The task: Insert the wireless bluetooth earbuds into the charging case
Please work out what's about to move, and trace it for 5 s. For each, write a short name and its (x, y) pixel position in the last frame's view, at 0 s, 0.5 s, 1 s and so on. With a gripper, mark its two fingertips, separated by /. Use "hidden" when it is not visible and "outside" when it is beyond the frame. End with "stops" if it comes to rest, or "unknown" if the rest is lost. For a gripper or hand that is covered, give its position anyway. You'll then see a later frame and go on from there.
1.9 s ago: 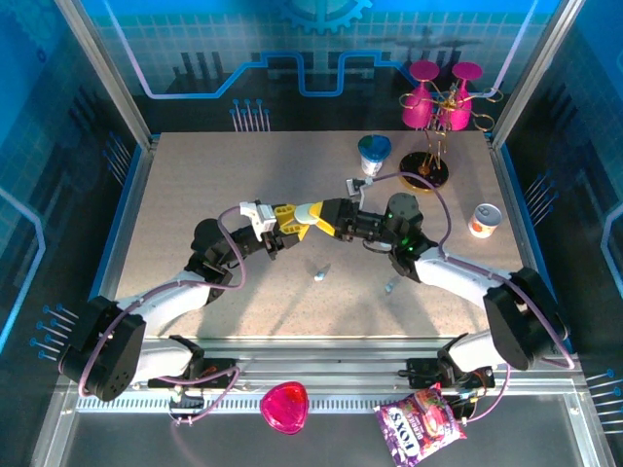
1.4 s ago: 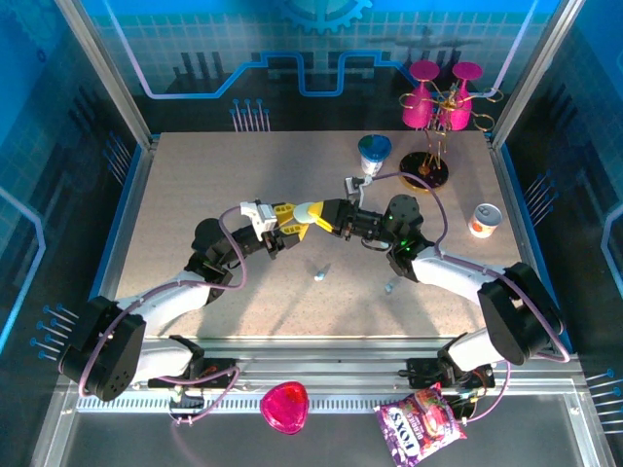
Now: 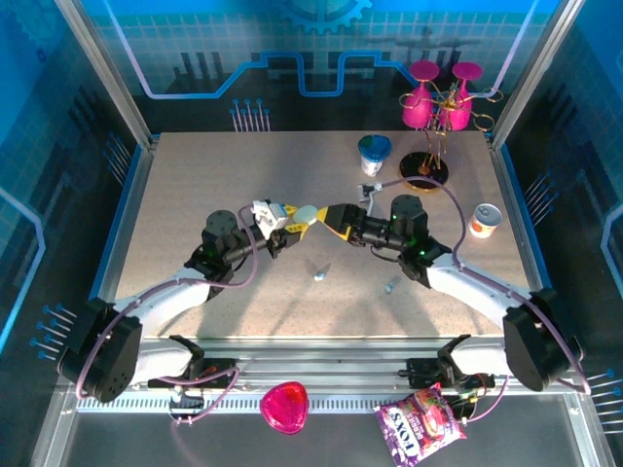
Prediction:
pale green charging case: (305, 216) hidden hidden hidden hidden (275, 213) hidden hidden hidden hidden hidden
robot's left gripper: (299, 213)/(305, 223) (278, 193)/(288, 198) (276, 201)/(285, 206) (275, 203)/(285, 209) (271, 203)/(287, 213) (275, 188)/(304, 202) (290, 205)/(318, 220) stops
robot's right gripper: (319, 215)/(328, 224) (327, 224)/(344, 229) (328, 226)/(346, 231) (329, 227)/(347, 232) (333, 229)/(352, 233) (373, 229)/(399, 237) (385, 235)/(412, 242) (377, 227)/(395, 231) (377, 231)/(400, 234) (380, 240)/(394, 242) (380, 239)/(391, 240)

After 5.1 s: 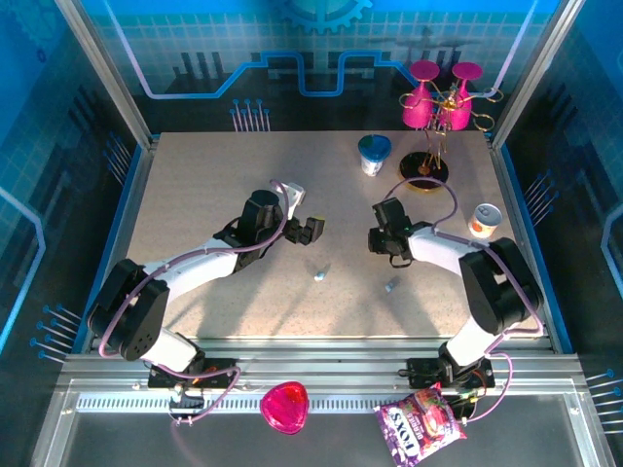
light blue charging case: hidden hidden (343, 241) (337, 241) (326, 247) (323, 249) (321, 251) (322, 250) (323, 250) (323, 245) (319, 236)
robot's left gripper: (293, 205)/(321, 220) (294, 207)/(321, 224) (297, 210)/(313, 234) (315, 229)/(315, 258) (325, 249)/(320, 272) (325, 253)/(320, 272) (326, 251)/(321, 268) (325, 254)/(322, 265) (326, 249)/(324, 260) (325, 252)/(323, 264) (319, 234)/(321, 247)
robot's right gripper: (376, 241)/(387, 241) (351, 253)/(360, 248) (343, 250)/(350, 243) (339, 253)/(344, 242) (329, 259)/(332, 248) (329, 260)/(331, 250) (328, 263)/(330, 253) (328, 265)/(330, 253) (331, 260)/(339, 238) (340, 241)/(353, 219) (363, 229)/(388, 213)

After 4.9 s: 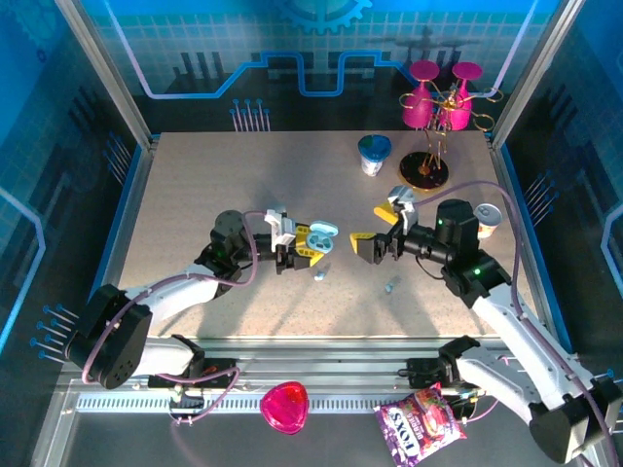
light blue charging case: (320, 238) (315, 225) stops
robot's left gripper: (321, 239)/(322, 251) (316, 223)/(320, 236) stops
robot's right gripper: (353, 234)/(374, 211) (382, 252)/(410, 253) (375, 286)/(398, 289) (364, 289)/(385, 292) (372, 285)/(393, 290) (376, 279)/(394, 284) (374, 271)/(390, 275) (382, 279)/(396, 285) (374, 275)/(385, 281) (371, 273)/(380, 278) (372, 274)/(379, 277)

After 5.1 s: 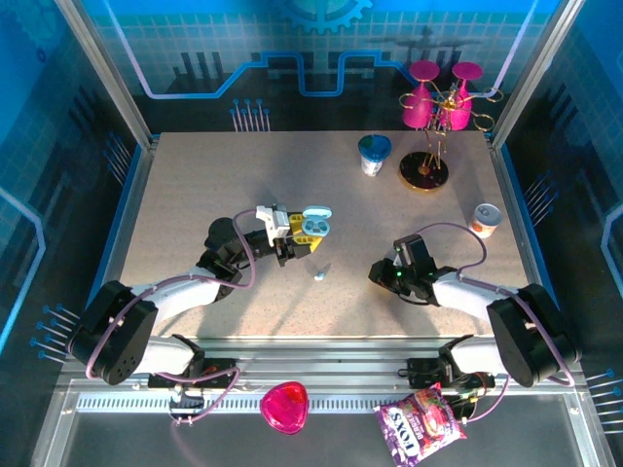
light blue charging case: (315, 223) (315, 223) (315, 224) (315, 224) (315, 224) (316, 223) (317, 222) (319, 221) (324, 222) stops
robot's left gripper: (317, 223)/(320, 235) (317, 223)/(320, 235) (316, 224)/(320, 236) (316, 224)/(320, 236) (316, 224)/(320, 236) (316, 224)/(320, 236) (317, 224)/(321, 236) (318, 223)/(323, 234) (326, 231)/(330, 241) (328, 226)/(332, 235) (328, 226)/(332, 235)
robot's right gripper: (372, 274)/(379, 277) (373, 271)/(379, 273) (369, 267)/(380, 270) (368, 270)/(375, 272) (366, 272)/(373, 274) (368, 273)/(373, 273) (370, 259)/(375, 259) (353, 232)/(359, 230) (332, 221)/(337, 218) stops

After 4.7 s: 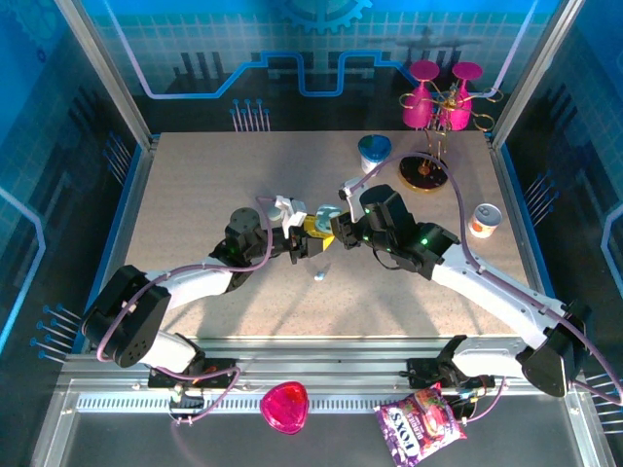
light blue charging case: (328, 221) (329, 220) (323, 219) (316, 219) (311, 220) (307, 221) (303, 222) (303, 222) (303, 221) (306, 220) (309, 220)
light blue earbud: hidden hidden hidden (322, 224) (317, 224) (312, 225) (309, 226) (309, 226) (309, 225) (311, 224) (314, 224)
robot's left gripper: (328, 226)/(332, 235) (329, 227)/(333, 236) (329, 224)/(333, 233) (318, 222)/(322, 232) (305, 218)/(310, 231) (304, 222)/(308, 234) (304, 222)/(309, 235) (304, 223)/(309, 235) (303, 222)/(308, 234) (306, 221)/(312, 232) (307, 222)/(313, 233)
robot's right gripper: (334, 220)/(339, 218) (335, 222)/(340, 220) (331, 225)/(344, 217) (353, 229)/(372, 224) (338, 256)/(354, 256) (317, 275)/(328, 278) (311, 274)/(321, 276) (312, 275)/(317, 276) (315, 272)/(319, 273) (344, 241)/(348, 241) (327, 215)/(332, 215)

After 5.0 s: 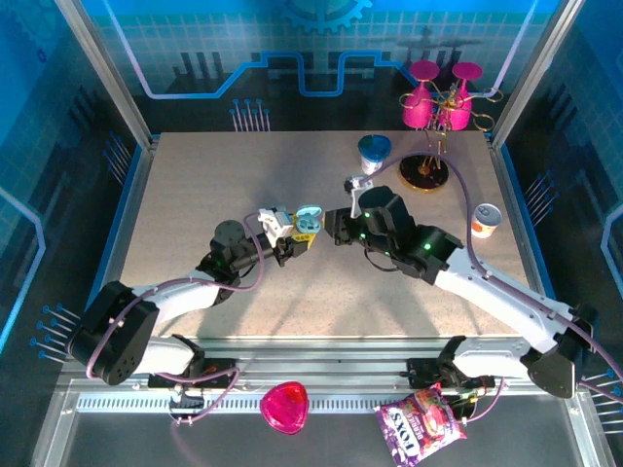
light blue charging case: (309, 220) (309, 219) (309, 219) (309, 218) (310, 220) (311, 223) stops
robot's left gripper: (307, 222)/(313, 232) (308, 220)/(314, 231) (309, 219)/(315, 229) (309, 218)/(315, 229) (309, 219)/(315, 229) (309, 218)/(316, 229) (311, 224)/(316, 236) (314, 232)/(318, 244) (314, 230)/(318, 243) (313, 224)/(318, 237) (314, 220)/(318, 233)
robot's right gripper: (328, 216)/(332, 215) (306, 221)/(310, 220) (303, 220)/(308, 219) (307, 219)/(311, 218) (304, 222)/(311, 220) (304, 220)/(318, 215) (324, 208)/(348, 202) (323, 208)/(348, 203) (325, 217)/(349, 212) (330, 224)/(346, 226) (312, 227)/(314, 237)

